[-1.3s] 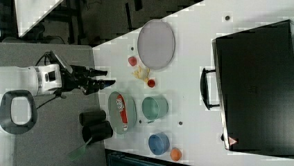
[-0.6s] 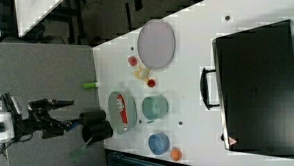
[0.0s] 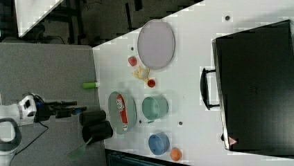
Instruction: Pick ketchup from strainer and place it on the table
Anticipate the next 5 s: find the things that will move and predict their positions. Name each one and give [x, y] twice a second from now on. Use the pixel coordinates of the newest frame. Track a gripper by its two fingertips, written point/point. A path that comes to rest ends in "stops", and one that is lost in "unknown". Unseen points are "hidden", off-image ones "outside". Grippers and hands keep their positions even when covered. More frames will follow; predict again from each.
red ketchup bottle: [122, 111] [122, 111] [122, 111] [122, 111] [122, 111] [120, 111] [119, 112] [103, 113] [96, 107] [106, 94] [130, 93]
black robot gripper: [77, 103]/[86, 109] [87, 107]/[95, 109] [97, 110]/[104, 110] [106, 111]/[113, 111] [116, 111]/[122, 111] [118, 112]/[124, 111] [117, 112]/[123, 111] [100, 112]/[107, 112] [93, 106]/[101, 105] [103, 92]/[111, 92] [128, 92]/[135, 91]

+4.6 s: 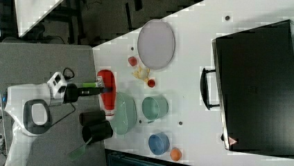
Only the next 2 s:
red ketchup bottle: [107, 93] [133, 93] [158, 93] [166, 97] [173, 100]
black robot gripper: [104, 90]/[112, 90] [131, 92]/[139, 91] [157, 93]/[164, 93] [165, 97]/[171, 98] [171, 101]/[177, 102]

